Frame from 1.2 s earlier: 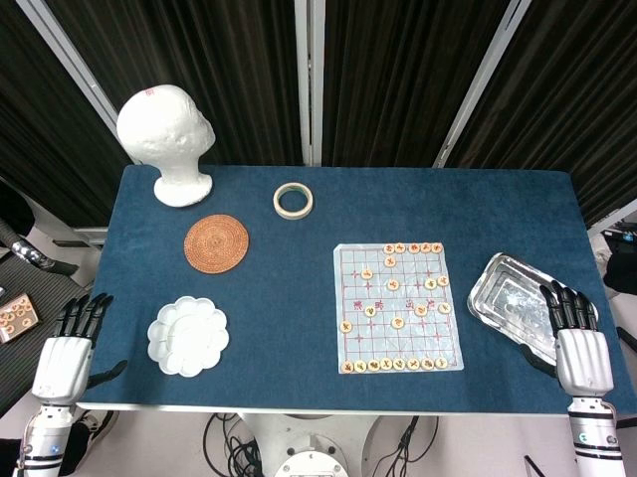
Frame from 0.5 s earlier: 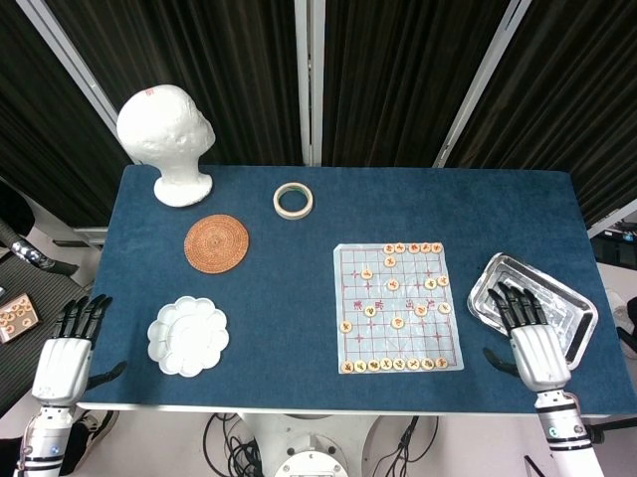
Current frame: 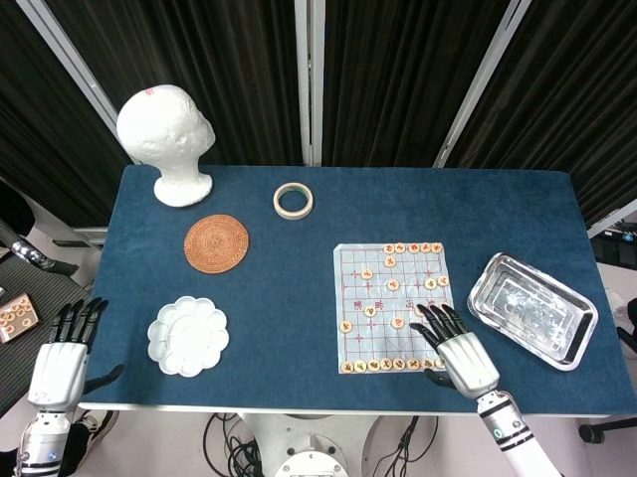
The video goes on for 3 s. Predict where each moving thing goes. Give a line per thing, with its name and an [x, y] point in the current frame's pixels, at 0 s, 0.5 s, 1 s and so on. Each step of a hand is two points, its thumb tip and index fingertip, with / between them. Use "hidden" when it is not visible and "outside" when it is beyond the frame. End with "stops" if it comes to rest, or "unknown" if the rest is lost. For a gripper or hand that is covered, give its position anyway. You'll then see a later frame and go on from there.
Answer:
round wooden Chinese chess piece: [399, 365] [399, 365] [399, 365] [399, 365] [398, 363] [400, 360] [401, 352]
left robot hand: [123, 366]/[108, 300] [119, 369]/[101, 304] [116, 371]/[97, 306] [115, 372]/[96, 307] stops
right robot hand: [425, 371]/[410, 325] [413, 375]/[398, 341] [406, 374]/[393, 348] [403, 371]/[393, 352] [402, 371]/[394, 356] [403, 368]/[395, 353] [404, 359]/[397, 345]

